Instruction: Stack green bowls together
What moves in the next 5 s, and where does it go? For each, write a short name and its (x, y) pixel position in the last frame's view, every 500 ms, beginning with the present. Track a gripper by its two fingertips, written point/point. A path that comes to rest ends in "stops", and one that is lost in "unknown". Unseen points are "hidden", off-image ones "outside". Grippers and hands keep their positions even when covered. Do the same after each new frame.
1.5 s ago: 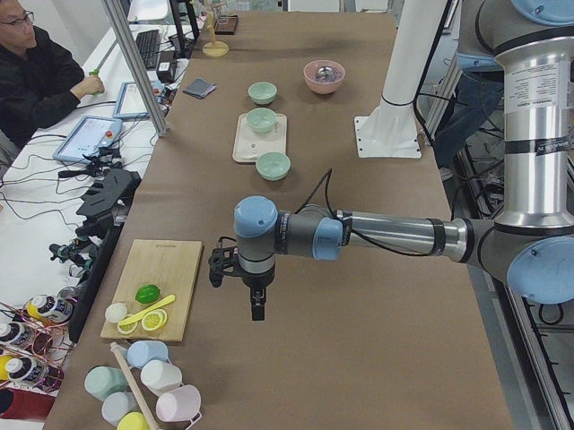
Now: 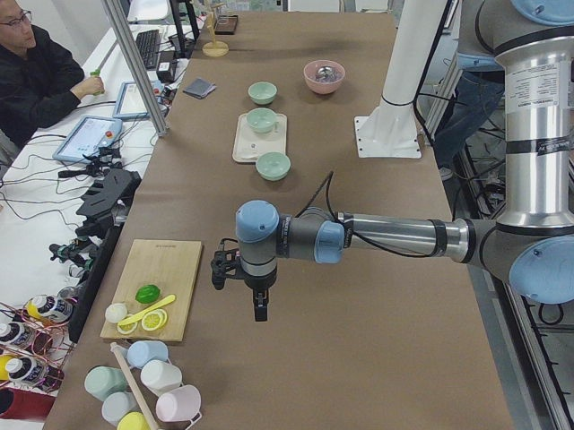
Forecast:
robot's left gripper: (261, 317)/(262, 285) (262, 317)/(262, 286) (262, 318)/(262, 286) (262, 318)/(262, 286) (262, 318)/(262, 286) (253, 304)/(255, 273) (229, 243)/(233, 216) (239, 190)/(246, 169) (261, 185)/(268, 167) (268, 181)/(270, 175) (267, 172)/(267, 172)
robot's right gripper: (279, 5)/outside (279, 5)/outside (279, 5)/outside (279, 5)/outside (279, 5)/outside (279, 5)/outside (271, 6)/outside (265, 15)/(267, 8) (262, 25)/(264, 17) (261, 27)/(264, 20) (260, 32)/(262, 25)

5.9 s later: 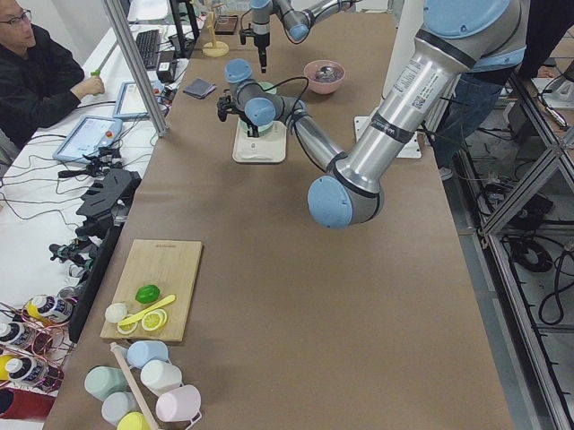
green bowl: (257, 124) (257, 122) (258, 119) (261, 115) (260, 111) (260, 111) (261, 114) (261, 116) (261, 117) (261, 117) hidden
green bowl: (262, 92) (262, 92) (262, 92) hidden (247, 66) (246, 67) (246, 67) (245, 67) (247, 71) (250, 78) hidden
robot's left gripper: (257, 136)/(257, 135) (258, 133)/(258, 132) (258, 132)/(258, 131) (261, 129)/(261, 128) (261, 121)/(261, 120) (259, 121)/(259, 120) (261, 122)/(261, 122) (262, 125)/(262, 116) (256, 123)/(257, 105) (247, 132)/(248, 112) (242, 141)/(243, 119)
robot's right gripper: (263, 74)/(262, 65) (261, 86)/(259, 78) (264, 89)/(263, 87) (256, 76)/(256, 75) (250, 64)/(250, 63) (249, 62)/(249, 62) (248, 62)/(248, 62) (248, 62)/(248, 62) (247, 63)/(247, 63) (252, 79)/(252, 78) (256, 94)/(256, 94)

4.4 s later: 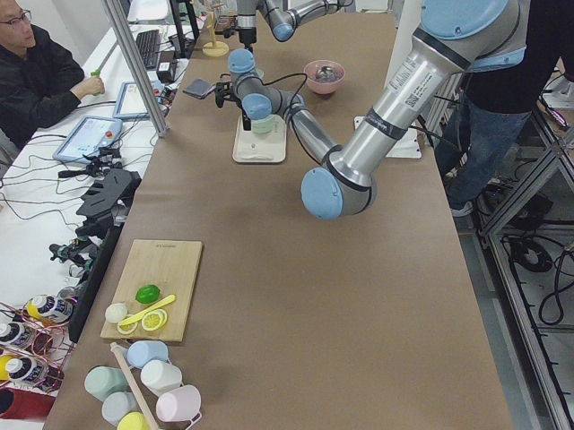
green bowl: (250, 78) hidden hidden hidden hidden hidden hidden (259, 110) stops
robot's left gripper: (249, 128)/(250, 109) (242, 140)/(244, 118) (242, 142)/(243, 121) (242, 143)/(243, 121) (242, 144)/(243, 122) (241, 144)/(243, 122) (231, 151)/(233, 129) (205, 206)/(212, 184) (204, 255)/(213, 230) (217, 280)/(224, 252) (230, 307)/(234, 277)
robot's right gripper: (248, 72)/(249, 72) (255, 92)/(255, 91) (258, 99)/(259, 99) (259, 101)/(259, 100) (257, 103)/(258, 99) (253, 100)/(255, 93) (250, 86)/(254, 80) (247, 60)/(250, 52) (252, 31)/(252, 22) (266, 14)/(267, 6) (273, 9)/(275, 1)

